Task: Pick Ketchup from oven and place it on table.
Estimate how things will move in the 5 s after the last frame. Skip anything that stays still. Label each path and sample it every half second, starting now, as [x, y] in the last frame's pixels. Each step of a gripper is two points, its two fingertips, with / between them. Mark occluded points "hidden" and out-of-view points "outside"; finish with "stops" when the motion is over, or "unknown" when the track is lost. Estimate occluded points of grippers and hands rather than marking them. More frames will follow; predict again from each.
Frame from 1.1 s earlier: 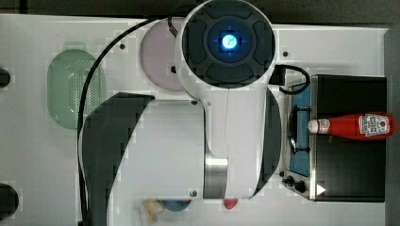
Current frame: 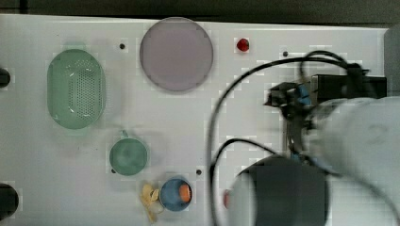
red ketchup bottle: hidden [356, 126] [356, 126] [358, 129] [358, 130] [358, 129] [345, 115] [301, 78] hidden hidden hidden
gripper: [302, 147]/[282, 105] [348, 143]/[340, 104] [374, 148]/[371, 111] [370, 151]/[369, 119] [367, 149]/[369, 118] [365, 144]/[366, 121] [362, 136]/[361, 111] [325, 96]/[318, 67] [232, 80]/[215, 53] [205, 100]/[187, 79] [206, 131]/[193, 116]

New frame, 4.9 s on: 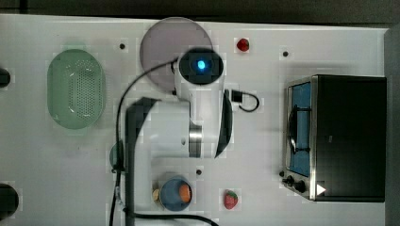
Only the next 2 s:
gripper: [205, 124]/[191, 108] [215, 134]/[203, 119] [224, 141]/[209, 122] [214, 138]/[195, 115] [231, 107]/[200, 71]

